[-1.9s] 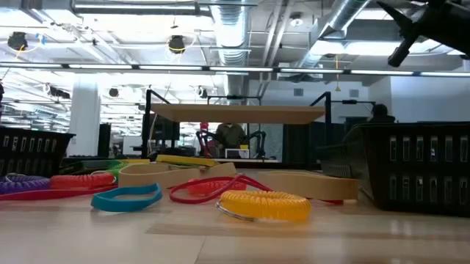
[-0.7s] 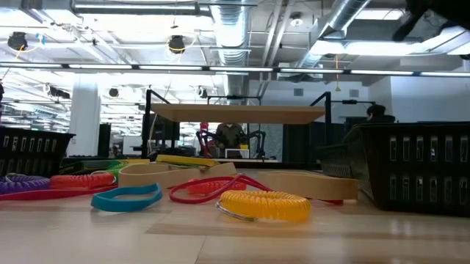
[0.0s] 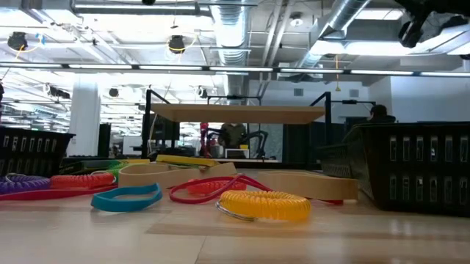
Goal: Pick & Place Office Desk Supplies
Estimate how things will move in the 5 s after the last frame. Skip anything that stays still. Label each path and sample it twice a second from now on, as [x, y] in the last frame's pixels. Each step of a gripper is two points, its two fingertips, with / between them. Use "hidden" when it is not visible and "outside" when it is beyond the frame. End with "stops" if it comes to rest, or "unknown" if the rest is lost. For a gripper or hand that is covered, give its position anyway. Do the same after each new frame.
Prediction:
robot's right gripper: outside [379, 7]/[377, 14] outside outside outside outside outside outside outside outside outside

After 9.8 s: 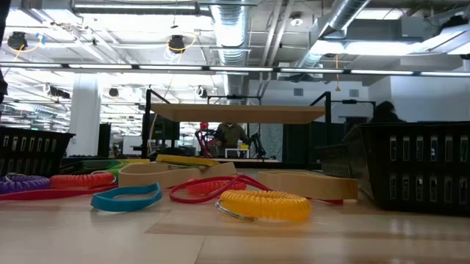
robot's left gripper: outside [163, 15]/[163, 15] [104, 84]/[106, 80] [119, 142]/[136, 124] [115, 169]/[131, 159] [156, 134]/[156, 133] outside outside outside outside outside
robot's right gripper: outside outside outside outside/[286, 0] outside outside outside outside outside outside outside

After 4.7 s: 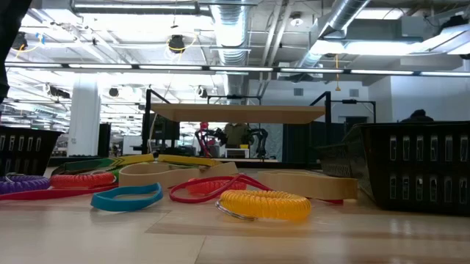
robot's right gripper: outside outside outside outside outside outside outside outside outside outside [327, 17]/[327, 17]

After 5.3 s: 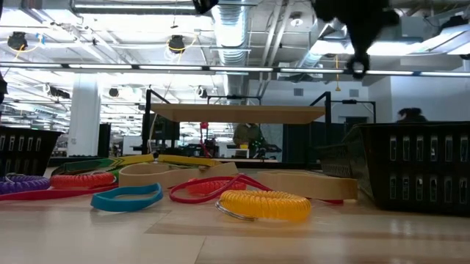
yellow rubber band: [133, 160] [133, 160] [133, 160] [133, 160] [132, 160] [128, 161] [124, 162] stops
robot's left gripper: outside [211, 20]/[209, 6] [187, 119]/[191, 109] [195, 163]/[201, 157] [200, 188]/[205, 186] [227, 85]/[227, 85] outside outside outside outside outside
robot's right gripper: [360, 65]/[360, 65] [372, 125]/[377, 125] [342, 96]/[358, 101] [287, 40]/[302, 55] [284, 35]/[298, 50] [251, 4]/[258, 16] outside outside outside outside [278, 37]/[279, 38]

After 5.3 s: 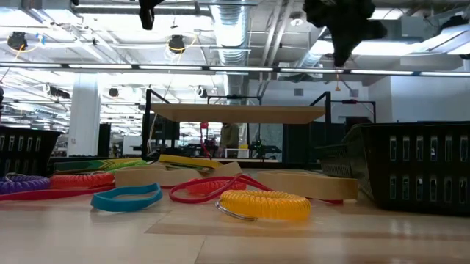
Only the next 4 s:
robot's left gripper: outside outside [187, 16]/[186, 4] [203, 91]/[204, 79] [177, 145]/[181, 133] [178, 158]/[187, 139] [167, 154]/[178, 137] [176, 152]/[189, 138] [165, 169]/[180, 154]
robot's right gripper: [338, 68]/[338, 68] [358, 94]/[362, 95] [319, 82]/[332, 89] [287, 53]/[299, 67] [290, 49]/[303, 64] [287, 64]/[301, 77] [274, 88]/[290, 102] [242, 94]/[259, 110] [239, 94]/[256, 110]

